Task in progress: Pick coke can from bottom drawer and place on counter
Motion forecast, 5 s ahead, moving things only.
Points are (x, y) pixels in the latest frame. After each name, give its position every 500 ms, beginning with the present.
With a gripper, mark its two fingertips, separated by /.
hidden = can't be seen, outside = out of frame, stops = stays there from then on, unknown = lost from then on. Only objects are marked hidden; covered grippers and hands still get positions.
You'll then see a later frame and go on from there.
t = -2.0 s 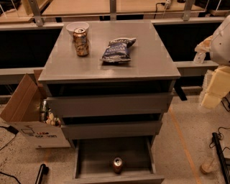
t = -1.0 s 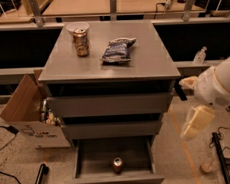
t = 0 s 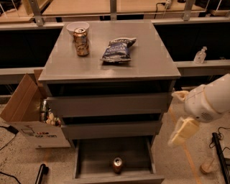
robot gripper: (173, 95)/(170, 145) (160, 112)/(157, 162) (158, 112)/(155, 161) (149, 125)/(149, 170) (145, 130)/(144, 172) (143, 131)/(142, 172) (135, 133)/(132, 170) (132, 137)/(129, 172) (129, 141)/(126, 174) (125, 146)/(125, 177) (126, 149)/(125, 180)

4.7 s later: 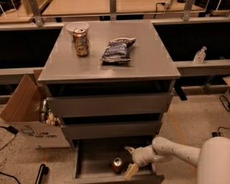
robot gripper: (126, 148)/(126, 178) (126, 149)/(124, 180) (124, 147)/(120, 178) (122, 144)/(116, 174) (121, 144)/(116, 174) (120, 145)/(115, 174) (120, 146)/(116, 175) (119, 149)/(115, 173) (118, 151)/(115, 172) (117, 152)/(114, 172) (116, 153)/(114, 172)

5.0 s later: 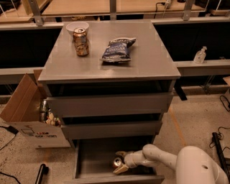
red coke can: (118, 165) (118, 165) (118, 164) (118, 163) (119, 162) (124, 162) (129, 162) (136, 160) (146, 150) (156, 135) (167, 116)
robot gripper: (116, 153)/(114, 172) (116, 155)/(114, 169) (117, 155)/(115, 168) (117, 153)/(117, 167) (118, 152)/(118, 167) (122, 152)/(123, 168) (127, 152)/(128, 169) (132, 149)/(136, 168) (141, 138)/(146, 158) (149, 121)/(157, 142) (160, 100)/(167, 123)

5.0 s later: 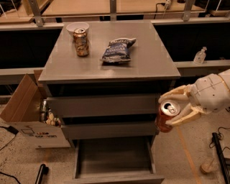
red coke can: (167, 116) (164, 107) (160, 98) (152, 73) (155, 61) (159, 53) (164, 50) (167, 54) (167, 57) (167, 59) (166, 59)
robot gripper: (160, 100)/(167, 123) (155, 91)/(162, 113) (151, 82)/(158, 103) (146, 55)/(151, 73) (151, 44)/(152, 59) (157, 38)/(155, 50) (162, 36)/(159, 46) (166, 39)/(162, 49) (166, 42)/(162, 52) (168, 42)/(162, 56) (177, 33)/(163, 59)

